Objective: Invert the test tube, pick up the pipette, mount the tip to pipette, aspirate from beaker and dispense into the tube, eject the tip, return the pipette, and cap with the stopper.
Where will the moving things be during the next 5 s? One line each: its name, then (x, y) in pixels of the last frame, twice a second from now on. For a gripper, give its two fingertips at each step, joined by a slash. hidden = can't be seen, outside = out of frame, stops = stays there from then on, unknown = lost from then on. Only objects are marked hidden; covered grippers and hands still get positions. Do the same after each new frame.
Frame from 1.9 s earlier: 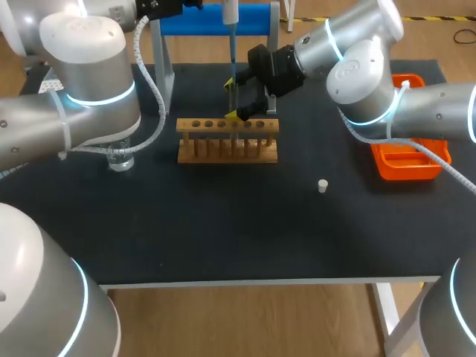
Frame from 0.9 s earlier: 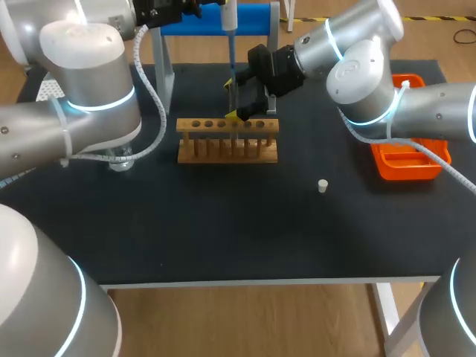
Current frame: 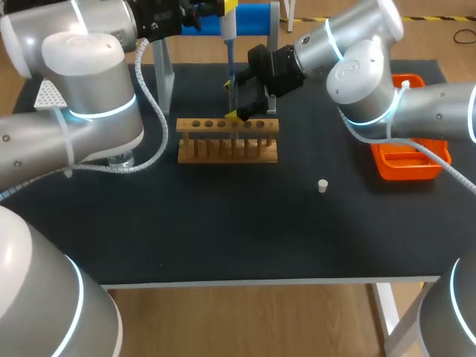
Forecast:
white and blue pipette with tip: (229, 24) (230, 29) (231, 33) (230, 36) (231, 38) stops
robot's left gripper: outside outside/(237, 2) (233, 2)/(238, 7) (232, 5)/(238, 10) (233, 8)/(238, 13) stops
robot's right gripper: (225, 118)/(224, 91) (225, 118)/(224, 91) (225, 118)/(224, 91) (225, 118)/(224, 91) (225, 118)/(224, 91) (225, 118)/(224, 91) (227, 117)/(227, 91) (247, 114)/(248, 86) (269, 98)/(272, 68) (283, 59)/(290, 28) (287, 21)/outside

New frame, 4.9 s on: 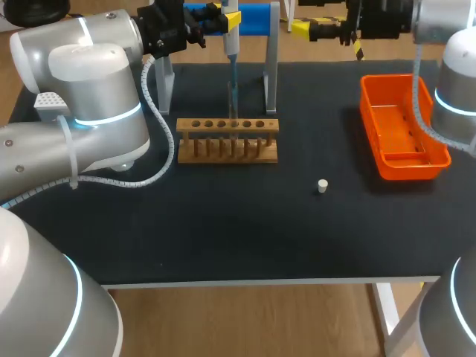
robot's right gripper: (288, 28)/(294, 2) outside outside outside outside outside outside outside outside outside (264, 1)/outside

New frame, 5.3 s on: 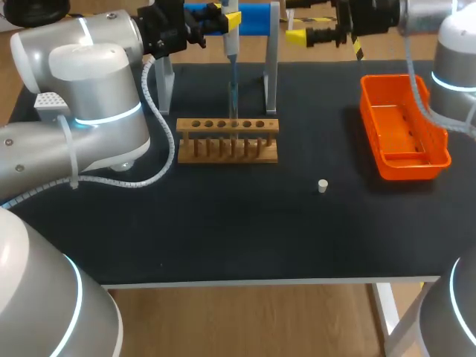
robot's right gripper: (282, 33)/(281, 5) (284, 80)/(281, 48) (268, 103)/(263, 75) (255, 114)/(250, 89) (242, 121)/(238, 95) (234, 123)/(231, 98) (229, 124)/(226, 98) (222, 123)/(221, 97) stops

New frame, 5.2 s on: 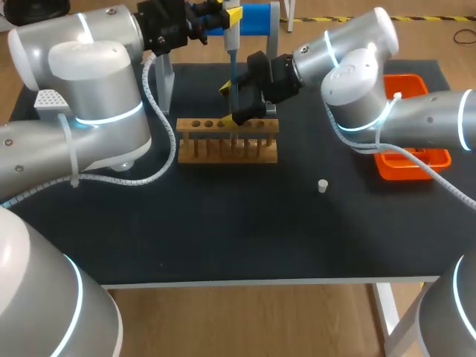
white and blue pipette with tip: (232, 35) (234, 31) (236, 25) (235, 18) (236, 9) (219, 18) (205, 60) (213, 93) (228, 97) (237, 99) (239, 97)
robot's left gripper: (236, 3)/(241, 9) outside/(244, 5) outside outside outside outside (207, 24)/(215, 30) (216, 60)/(223, 66) (231, 65)/(236, 72) (243, 70)/(248, 78) (246, 67)/(251, 75)

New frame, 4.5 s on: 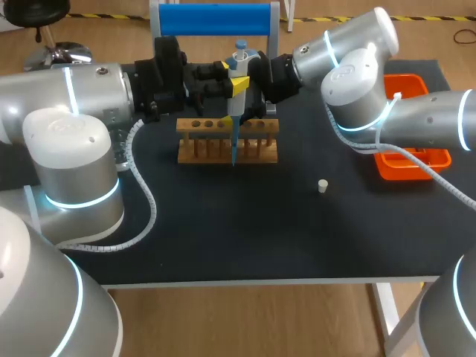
robot's right gripper: (219, 122)/(218, 96) (219, 122)/(218, 96) (219, 122)/(218, 96) (219, 122)/(218, 96) (219, 122)/(218, 96) (219, 122)/(218, 96) (237, 123)/(235, 96) (267, 125)/(265, 96) (289, 118)/(288, 87) (280, 120)/(278, 88) (273, 118)/(268, 90)

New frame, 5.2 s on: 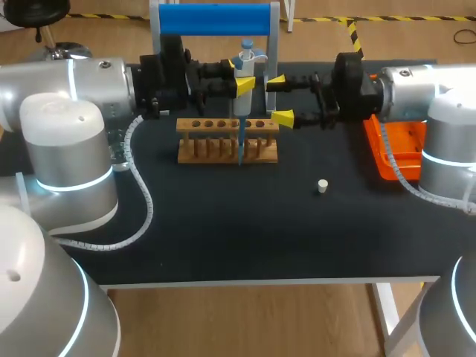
white and blue pipette with tip: (243, 99) (243, 99) (243, 99) (243, 99) (243, 99) (243, 99) (243, 99) (249, 98) (274, 95) (317, 86) (343, 77)
robot's left gripper: (251, 69)/(255, 78) (251, 69)/(255, 78) (251, 69)/(255, 78) (251, 69)/(255, 78) (251, 69)/(255, 78) (251, 69)/(255, 78) (251, 69)/(255, 78) (251, 68)/(255, 79) (247, 59)/(259, 89) stops
robot's right gripper: (269, 115)/(264, 88) (257, 112)/(251, 85) (246, 109)/(240, 83) (239, 106)/(234, 82) (232, 104)/(228, 85) (230, 103)/(226, 88) (228, 101)/(225, 90) (229, 99)/(227, 91) (256, 97)/(253, 88) (302, 88)/(299, 80) (347, 73)/(343, 64)

